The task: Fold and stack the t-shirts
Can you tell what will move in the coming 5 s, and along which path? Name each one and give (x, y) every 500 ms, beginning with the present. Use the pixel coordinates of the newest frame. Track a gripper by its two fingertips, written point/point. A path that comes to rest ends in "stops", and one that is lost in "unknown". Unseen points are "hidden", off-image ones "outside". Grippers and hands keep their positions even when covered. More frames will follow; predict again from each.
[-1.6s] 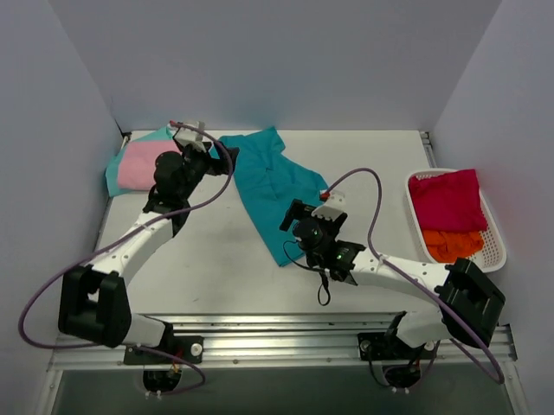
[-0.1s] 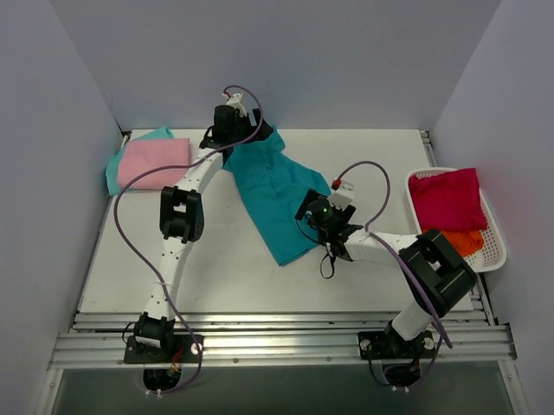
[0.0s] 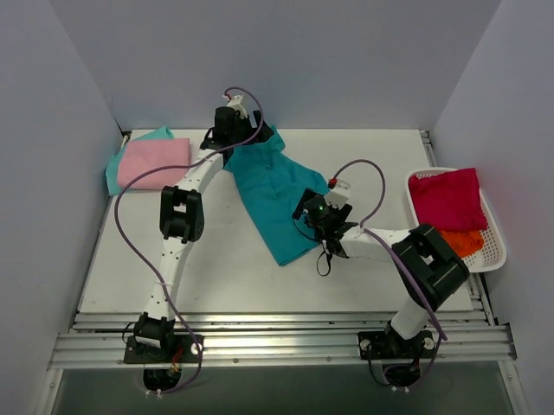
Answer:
teal t-shirt: (274, 190) (274, 190) (274, 190) (273, 190) (272, 191) (271, 196) (271, 201) (270, 203) stops
robot's left gripper: (255, 133)/(274, 131) (256, 140)/(274, 138) (256, 141)/(274, 139) (256, 142)/(274, 140) (257, 139)/(275, 137) (280, 133)/(299, 130) (264, 151)/(287, 145) (270, 142)/(295, 143) (259, 130)/(284, 130) (248, 142)/(273, 142) (258, 153)/(270, 154)
robot's right gripper: (301, 207)/(326, 217) (291, 196)/(315, 206) (295, 207)/(313, 214) (303, 212)/(309, 214) (305, 214)/(305, 214) (311, 222)/(311, 222) (318, 225)/(318, 225) (322, 226)/(322, 226) stops

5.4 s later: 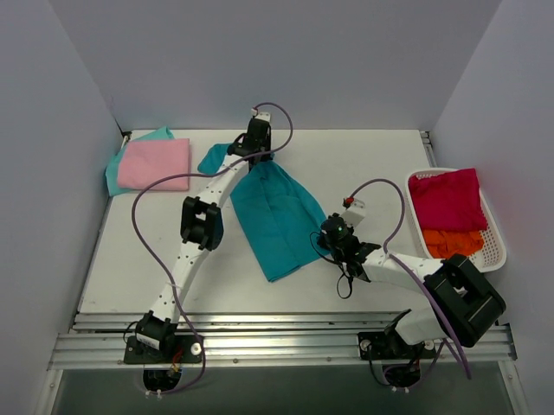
teal t-shirt: (268, 206) (274, 206) (260, 199) (135, 257) (189, 257) (306, 234) (365, 222) (365, 222) (365, 222) (365, 222) (338, 214)
robot's left gripper: (266, 153)/(266, 153) (253, 135)/(253, 135) (195, 135)/(195, 135) (57, 201)/(57, 201) (217, 128)/(217, 128) (271, 135)/(295, 151) (247, 142)/(276, 146) (295, 180)/(313, 181) (323, 183)/(336, 184) (333, 206)/(349, 209) (345, 213)/(345, 213)
robot's right gripper: (322, 231)/(322, 231) (329, 217)/(329, 217) (382, 182)/(382, 182) (420, 159)/(420, 159) (373, 174)/(373, 174) (381, 174)/(397, 176) (345, 173)/(365, 179) (361, 193)/(378, 204) (375, 193)/(390, 205) (382, 188)/(397, 201) (386, 189)/(400, 203)

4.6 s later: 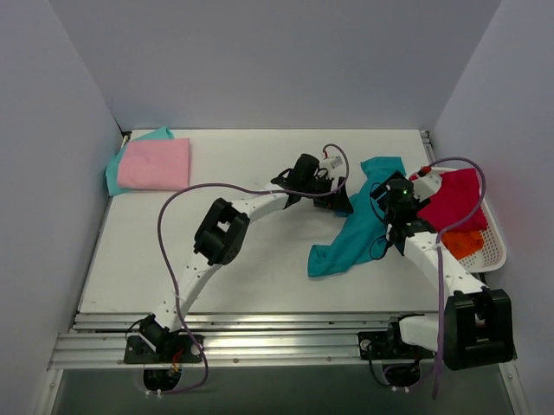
teal t-shirt: (365, 222) (327, 211) (288, 200) (252, 210) (252, 207) (251, 207) (251, 207) (253, 206) (269, 216) (282, 221) (286, 233)
robot's left gripper: (338, 208)/(354, 210) (344, 210)/(344, 210) (289, 118)/(289, 118) (258, 158)/(258, 158) (229, 170)/(229, 170) (227, 167)/(227, 167) (226, 167)/(226, 167) (224, 168)/(224, 168) (176, 149)/(176, 149) (85, 202)/(85, 202) (73, 221)/(73, 221)
robot's right gripper: (383, 188)/(397, 201) (386, 190)/(400, 203) (384, 192)/(397, 204) (340, 198)/(355, 206) (291, 237)/(309, 241) (283, 259)/(300, 263) (287, 257)/(297, 259) (296, 250)/(296, 250) (354, 181)/(354, 181) (412, 184)/(412, 184) (455, 183)/(455, 183)

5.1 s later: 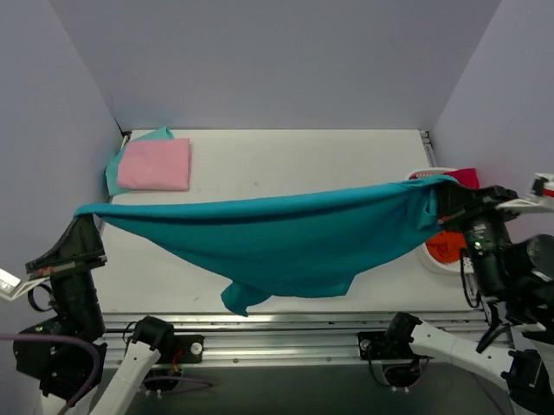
teal t-shirt: (286, 237) (278, 237) (278, 225) (278, 225) (278, 224) (281, 222) (295, 209) (296, 209) (296, 209) (295, 207) (297, 204)
robot's left gripper: (86, 206)/(87, 206) (191, 181)/(191, 181) (186, 177)/(209, 163) (181, 176)/(204, 162) (176, 179)/(198, 165) (173, 182)/(195, 167) (176, 182)/(197, 167) (176, 181)/(197, 167) (177, 183)/(198, 169) (177, 184)/(198, 170) (187, 195)/(206, 180)
robot's right gripper: (433, 173)/(433, 173) (349, 187)/(374, 196) (333, 180)/(360, 192) (234, 266)/(264, 262) (212, 276)/(239, 272) (261, 265)/(261, 265) (293, 232)/(321, 238) (296, 263)/(323, 268) (289, 262)/(312, 267) (300, 262)/(300, 262) (301, 174)/(301, 174)

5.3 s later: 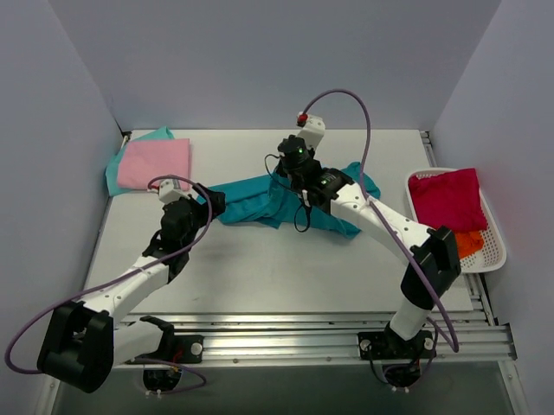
teal t-shirt: (299, 201) (306, 183) (316, 180) (316, 180) (313, 180) (300, 180) (287, 180) (273, 192) (289, 236) (296, 257) (281, 235)
robot's left gripper: (203, 205)/(223, 193) (210, 218)/(232, 206) (225, 236)/(249, 227) (225, 232)/(248, 220) (228, 222)/(251, 209) (236, 213)/(244, 208) (229, 195)/(229, 195) (153, 159)/(153, 159) (112, 187)/(112, 187) (191, 160)/(191, 160) (205, 168)/(205, 168)
robot's right gripper: (285, 156)/(285, 156) (333, 115)/(333, 115) (343, 116)/(343, 116) (340, 119)/(340, 119) (340, 118)/(340, 118) (341, 119)/(341, 119) (342, 122)/(342, 122) (413, 118)/(413, 118) (470, 142)/(470, 142) (359, 113)/(359, 113) (327, 142)/(327, 142)

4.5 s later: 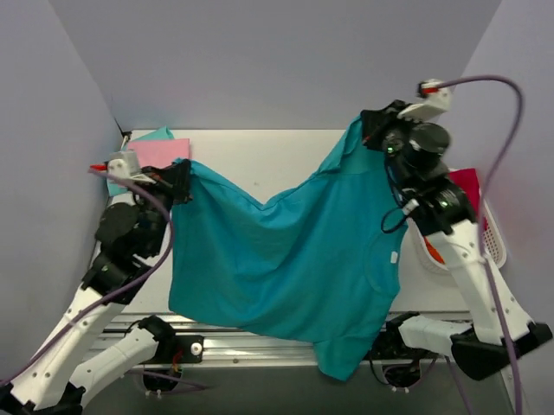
teal t-shirt: (296, 257) (281, 234) (266, 212) (261, 204) (261, 204) (261, 204) (261, 204) (261, 204) (263, 203) (266, 202) (270, 202)
robot's left gripper: (187, 160)/(187, 160) (204, 170)/(204, 170) (193, 148)/(203, 132) (172, 121)/(179, 106) (165, 143)/(176, 126) (155, 218)/(174, 200) (163, 235)/(183, 217) (163, 233)/(183, 215) (162, 232)/(182, 214) (169, 238)/(189, 221) (185, 255)/(206, 239)
robot's right gripper: (366, 109)/(366, 109) (328, 141)/(328, 141) (321, 131)/(341, 141) (348, 108)/(373, 124) (342, 169)/(366, 185) (305, 255)/(326, 268) (287, 282)/(308, 292) (298, 280)/(320, 292) (287, 279)/(293, 282) (309, 266)/(309, 266) (336, 254)/(336, 254)

